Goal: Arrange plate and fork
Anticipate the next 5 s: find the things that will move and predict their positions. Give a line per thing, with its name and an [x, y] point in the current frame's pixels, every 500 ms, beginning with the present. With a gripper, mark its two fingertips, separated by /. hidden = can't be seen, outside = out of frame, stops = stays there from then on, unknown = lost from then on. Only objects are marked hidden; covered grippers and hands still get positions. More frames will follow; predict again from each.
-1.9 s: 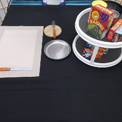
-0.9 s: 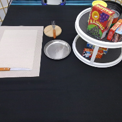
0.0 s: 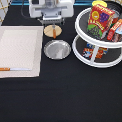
round metal plate: [57, 50] [57, 50] [57, 50] [57, 50] [57, 50] [53, 50] [44, 50] [34, 50] [26, 49] [20, 49] [16, 48]
gripper: [46, 25]/[61, 24] [46, 37]/[60, 37] [47, 45]/[60, 45] [50, 48]/[63, 47] [50, 51]/[62, 50] [45, 52]/[58, 52] [36, 52]/[48, 53] [26, 50]/[38, 52] [18, 49]/[30, 52] [11, 49]/[23, 51] [7, 47]/[19, 50]

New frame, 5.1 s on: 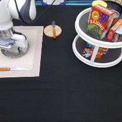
gripper: [7, 47]/[19, 50] [6, 45]/[19, 48] [8, 36]/[22, 38] [16, 25]/[31, 26] [29, 19]/[43, 18] [41, 19]/[55, 18] [45, 23]/[58, 21] [47, 27]/[59, 25] [47, 31]/[59, 29] [49, 31]/[60, 30] [49, 31]/[60, 30]

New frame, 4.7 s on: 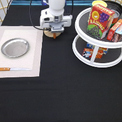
fork with wooden handle: [54, 30] [54, 30] [55, 29] [54, 26] [48, 20] [44, 19] [39, 20] [34, 21] [28, 20] [22, 21] [20, 23]
round wooden coaster: [53, 31] [51, 31] [50, 31] stops
gripper: [50, 31]/[61, 30] [49, 31]/[59, 30] [55, 31]/[57, 31] [54, 27]/[56, 26] [46, 22]/[48, 22] [41, 22]/[43, 22] [37, 23]/[39, 23] [32, 22]/[34, 22] [27, 21]/[28, 22] [22, 20]/[22, 21] [17, 24]/[18, 25]

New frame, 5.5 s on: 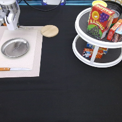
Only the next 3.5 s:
fork with wooden handle: [18, 27] [20, 27] [22, 28] [22, 29] [22, 30] stops
gripper: [18, 27]/[17, 28] [20, 27]/[20, 28] [21, 28]/[21, 29] [20, 28]/[20, 30] [21, 30]/[21, 31] [21, 30]/[21, 32] [22, 24]/[21, 32] [23, 17]/[21, 25]

